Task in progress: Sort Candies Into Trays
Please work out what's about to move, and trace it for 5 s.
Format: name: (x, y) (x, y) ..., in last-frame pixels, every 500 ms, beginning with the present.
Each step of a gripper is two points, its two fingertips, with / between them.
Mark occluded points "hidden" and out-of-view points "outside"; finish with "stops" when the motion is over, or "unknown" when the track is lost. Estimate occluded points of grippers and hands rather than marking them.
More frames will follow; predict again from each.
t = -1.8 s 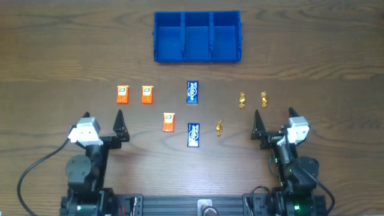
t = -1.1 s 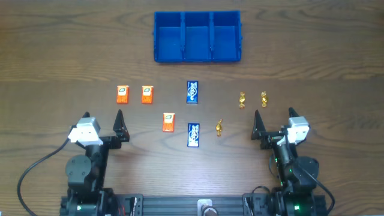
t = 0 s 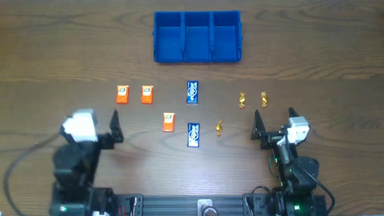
orange Tic Tac box: (122, 94) (122, 94) (122, 94) (123, 95) hidden (171, 41) (171, 44) (172, 48) stops
robot's left gripper: (86, 107)/(120, 109) (101, 77)/(130, 78) (117, 89)/(139, 90) (122, 90)/(135, 90) (131, 52)/(141, 51) (169, 25)/(178, 25) (146, 26)/(173, 24) (137, 92)/(160, 91) (148, 93)/(157, 93) (163, 4)/(174, 3) (165, 28)/(176, 28)

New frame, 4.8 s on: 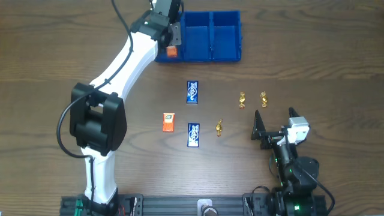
orange Tic Tac box: (169, 122) hidden hidden hidden hidden hidden (175, 50) stops
robot's left gripper: (168, 29)/(178, 29) (156, 24)/(184, 25) (161, 116)/(184, 116) (166, 121)/(181, 121) (170, 121)/(179, 121) (159, 11)/(169, 11) (164, 30)/(183, 30) (84, 35)/(116, 34) (83, 108)/(114, 105) stops
robot's right gripper: (259, 109)/(290, 107) (259, 109)/(290, 107) (259, 109)/(290, 107) (259, 109)/(290, 107) (259, 109)/(290, 107) (259, 109)/(290, 107) (259, 109)/(290, 107) (259, 109)/(290, 107) (259, 109)/(290, 107) (259, 109)/(290, 107) (245, 102)/(272, 95)

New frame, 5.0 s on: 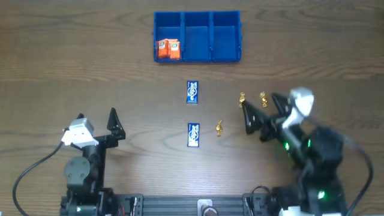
blue Eclipse mint pack: (193, 135) (193, 135) (193, 135) (193, 135) (193, 136) hidden hidden (196, 45) stops
robot's right gripper: (245, 102)/(272, 95) (181, 118)/(209, 114) (181, 135)/(208, 134) (188, 133)/(202, 133) (186, 101)/(196, 101) (194, 26)/(203, 25) (188, 33)/(208, 31) (184, 84)/(206, 84) (187, 92)/(196, 93) (193, 27)/(203, 27) (194, 32)/(202, 32)

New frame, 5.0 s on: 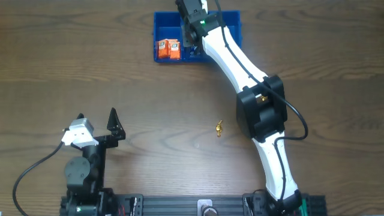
gold-wrapped candy: (219, 128) (219, 128) (219, 128) (219, 128) (219, 128) (218, 127) hidden hidden (220, 31) stops
robot's right gripper: (194, 32)/(202, 32) (190, 33)/(207, 34) (208, 47)/(242, 48) (206, 129)/(232, 128) (212, 127)/(223, 127) (214, 122)/(218, 122) (230, 14)/(235, 14) (223, 28)/(233, 28) (236, 58)/(251, 58) (237, 99)/(250, 99) (236, 94)/(247, 95)

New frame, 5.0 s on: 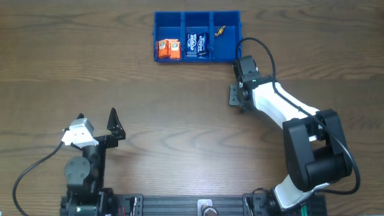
robot's right gripper: (236, 94)/(247, 95) (238, 96)/(243, 96) (231, 23)/(236, 23) (225, 24)/(229, 24) (226, 25)/(245, 24) (260, 88)/(277, 89) (260, 95)/(274, 96) (262, 96)/(270, 97) (262, 97)/(266, 97) (239, 17)/(244, 17) (223, 26)/(227, 26)

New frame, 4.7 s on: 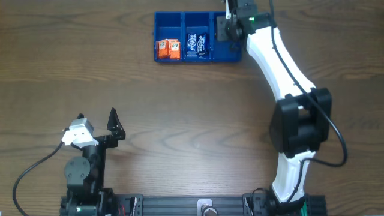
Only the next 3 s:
robot's right gripper: (225, 22)/(229, 22) (219, 23)/(233, 23) (248, 11)/(285, 11) (275, 102)/(308, 104) (259, 110)/(292, 106) (263, 109)/(296, 107) (263, 109)/(296, 107)

